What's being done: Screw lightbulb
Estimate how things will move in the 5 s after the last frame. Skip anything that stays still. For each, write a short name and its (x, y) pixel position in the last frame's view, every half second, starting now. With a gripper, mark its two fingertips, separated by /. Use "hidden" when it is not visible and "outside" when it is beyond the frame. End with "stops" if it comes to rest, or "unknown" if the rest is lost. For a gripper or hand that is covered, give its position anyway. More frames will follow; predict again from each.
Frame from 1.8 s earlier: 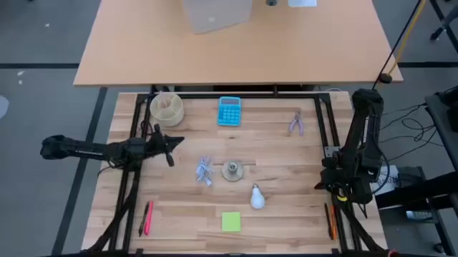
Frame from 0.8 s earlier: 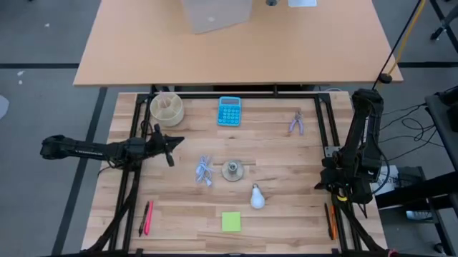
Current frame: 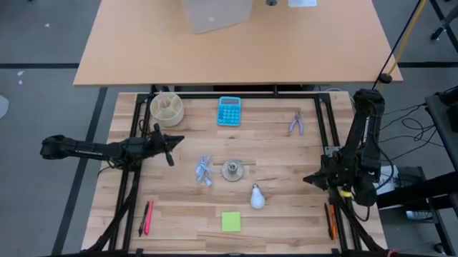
robot's left gripper: (185, 137)/(185, 137) (183, 132)/(183, 132) (188, 141)/(188, 141) (190, 156)/(190, 156) (195, 159)/(195, 159) (199, 159)/(199, 159) stops
robot's right gripper: (303, 179)/(303, 179) (293, 159)/(293, 159) (262, 180)/(262, 180) (237, 178)/(237, 178) (233, 193)/(237, 182) (242, 207)/(252, 199) (248, 210)/(262, 202) (249, 206)/(263, 200) (247, 201)/(261, 197) (245, 198)/(260, 195) (247, 192)/(262, 191)

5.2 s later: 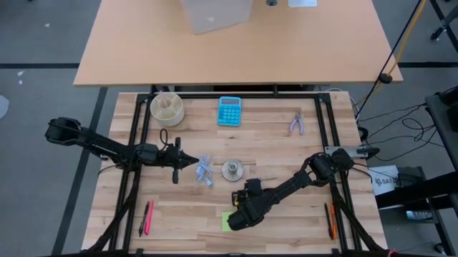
white light bulb: (258, 189) (258, 191) (255, 189) hidden (238, 172) (237, 169) stops
robot's right gripper: (247, 191)/(262, 190) (251, 194)/(264, 193) (252, 195)/(264, 191) (234, 187)/(245, 179) (235, 179)/(245, 169) (228, 173)/(238, 167) stops

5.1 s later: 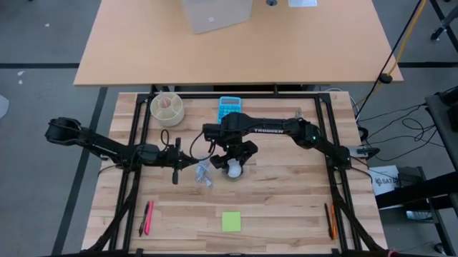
robot's left gripper: (199, 162)/(199, 162) (199, 162)/(199, 162) (199, 162)/(199, 162) (199, 162)/(199, 162) (199, 162)/(199, 162) (199, 162)/(199, 162) (199, 162)/(199, 162) (199, 162)/(199, 162) (199, 160)/(199, 160) (202, 156)/(202, 156) (214, 146)/(215, 151)
robot's right gripper: (227, 173)/(240, 167) (227, 173)/(240, 167) (226, 171)/(239, 166) (226, 167)/(239, 161) (226, 166)/(240, 159) (224, 164)/(239, 156) (227, 145)/(242, 136) (244, 145)/(253, 139) (250, 179)/(251, 179) (253, 175)/(253, 175) (244, 171)/(244, 171)

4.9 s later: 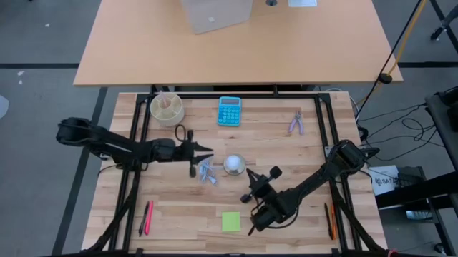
white light bulb: (233, 163) (233, 163) (233, 163) (234, 163) (234, 161) (234, 157) (234, 155) stops
robot's left gripper: (213, 149)/(214, 154) (217, 147)/(217, 149) (220, 148)/(220, 148) (229, 150)/(229, 150) (229, 150)/(229, 150) (229, 150)/(229, 150) (228, 148)/(228, 148) (228, 148)/(228, 148) (225, 146)/(225, 147) (216, 143)/(216, 143) (217, 151)/(217, 151)
robot's right gripper: (247, 169)/(247, 169) (236, 174)/(236, 174) (228, 170)/(228, 170) (233, 173)/(233, 173) (233, 168)/(233, 168) (233, 164)/(233, 164) (233, 162)/(233, 162) (233, 161)/(233, 161) (241, 168)/(241, 168) (252, 159)/(252, 159) (252, 151)/(252, 151)

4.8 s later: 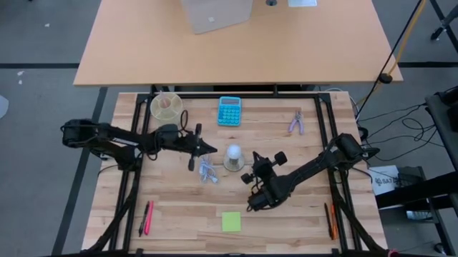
robot's left gripper: (217, 150)/(217, 150) (218, 152)/(218, 152) (217, 150)/(217, 150) (221, 145)/(221, 145) (214, 140)/(214, 140) (203, 139)/(203, 139) (210, 148)/(210, 148) (215, 152)/(215, 152) (221, 156)/(221, 156) (224, 158)/(224, 158) (228, 159)/(228, 159)
robot's right gripper: (254, 151)/(254, 151) (250, 153)/(250, 153) (251, 156)/(251, 156) (233, 150)/(233, 150) (265, 139)/(265, 139) (269, 142)/(269, 142) (259, 146)/(259, 146) (248, 144)/(248, 144) (243, 144)/(243, 144) stops

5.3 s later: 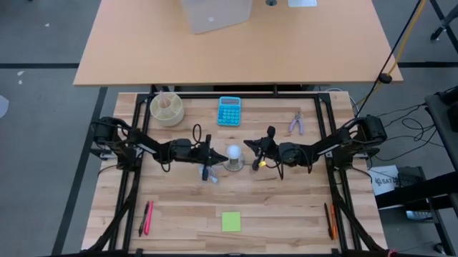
robot's left gripper: (228, 159)/(228, 159) (228, 157)/(228, 157) (228, 155)/(228, 155) (227, 153)/(227, 153) (227, 157)/(227, 157) (228, 159)/(228, 159) (228, 154)/(228, 154) (228, 152)/(228, 152) (227, 148)/(227, 148) (227, 148)/(227, 148) (224, 155)/(224, 155)
robot's right gripper: (244, 141)/(244, 141) (242, 142)/(242, 142) (242, 144)/(242, 144) (242, 145)/(242, 145) (242, 145)/(242, 145) (242, 146)/(242, 146) (241, 147)/(241, 147) (241, 148)/(241, 148) (241, 154)/(241, 154) (242, 156)/(242, 156) (243, 149)/(243, 149)

